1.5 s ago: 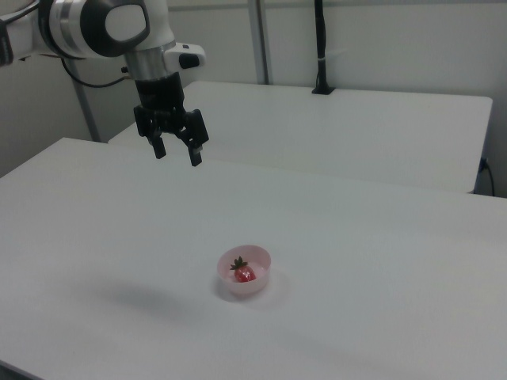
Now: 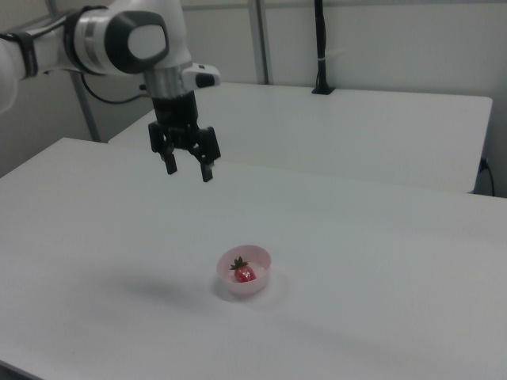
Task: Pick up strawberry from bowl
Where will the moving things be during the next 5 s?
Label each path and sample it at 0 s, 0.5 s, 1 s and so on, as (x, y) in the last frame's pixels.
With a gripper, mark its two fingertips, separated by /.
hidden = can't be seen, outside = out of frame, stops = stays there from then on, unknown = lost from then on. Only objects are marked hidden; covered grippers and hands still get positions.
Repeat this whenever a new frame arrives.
red strawberry: (243, 272) (243, 272) (243, 272) (244, 274) (246, 276) (248, 278) (245, 278) (242, 278) (247, 273) (252, 242) (268, 223)
gripper: (207, 180)/(175, 173) (261, 231)/(228, 227) (260, 257)/(230, 257) (262, 272)/(233, 274) (257, 275)/(244, 276) (257, 264)/(246, 265) (265, 265)/(240, 266) (270, 271)/(231, 274) (259, 288)/(241, 290) (264, 277)/(247, 279) (277, 228)/(259, 228)

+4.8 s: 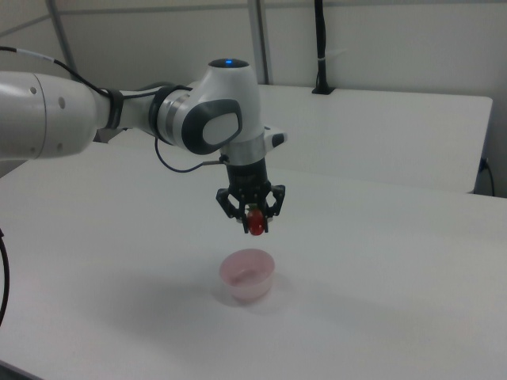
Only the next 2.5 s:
red strawberry: (255, 220) (298, 231) (340, 242) (368, 249) stops
gripper: (265, 232)/(248, 233) (344, 242)/(327, 243) (375, 258)/(355, 258) (355, 211)/(321, 203) (235, 161)/(202, 152) (177, 169)/(143, 161)

